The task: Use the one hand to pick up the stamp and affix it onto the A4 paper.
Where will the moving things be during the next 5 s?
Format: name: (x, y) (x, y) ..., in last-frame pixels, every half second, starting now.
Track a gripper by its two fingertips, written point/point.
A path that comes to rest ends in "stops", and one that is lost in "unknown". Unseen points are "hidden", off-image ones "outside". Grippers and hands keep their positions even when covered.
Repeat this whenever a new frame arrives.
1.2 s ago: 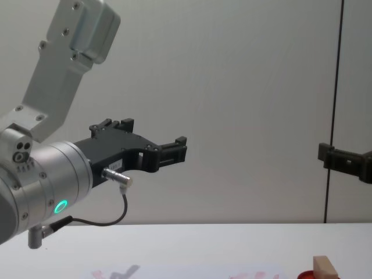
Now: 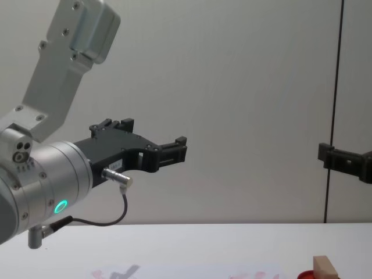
wooden stamp block: (325, 271) (325, 271) (325, 271) (325, 271) (325, 271) (325, 271) (326, 270) (326, 267) (327, 265) (305, 259) (269, 251)
right gripper: (323, 152)/(371, 145) (324, 154)/(371, 148) (335, 175)/(371, 169) (337, 211)/(371, 203) (328, 249)/(371, 239) (317, 263)/(368, 252) (314, 267)/(360, 257) (316, 265)/(351, 258) (318, 263)/(341, 258) (298, 257)/(316, 253) (262, 247)/(280, 242)

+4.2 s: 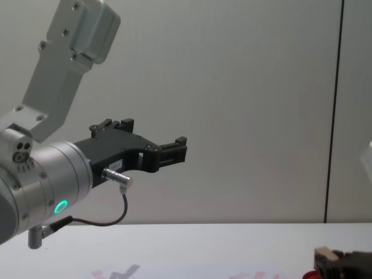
wooden stamp block: (327, 264) (291, 256) (255, 248) hidden hidden hidden (247, 249) (278, 209) (323, 218) (337, 237) (334, 252)
right gripper: (319, 263)/(337, 259) (283, 253)/(301, 248) (247, 243)/(265, 238) (232, 256)/(250, 253) (230, 278)/(248, 278) (231, 278)/(249, 278) (240, 246)/(257, 246) (271, 202)/(287, 200) (315, 212)/(333, 209) (330, 232)/(348, 228) (324, 251)/(346, 245)

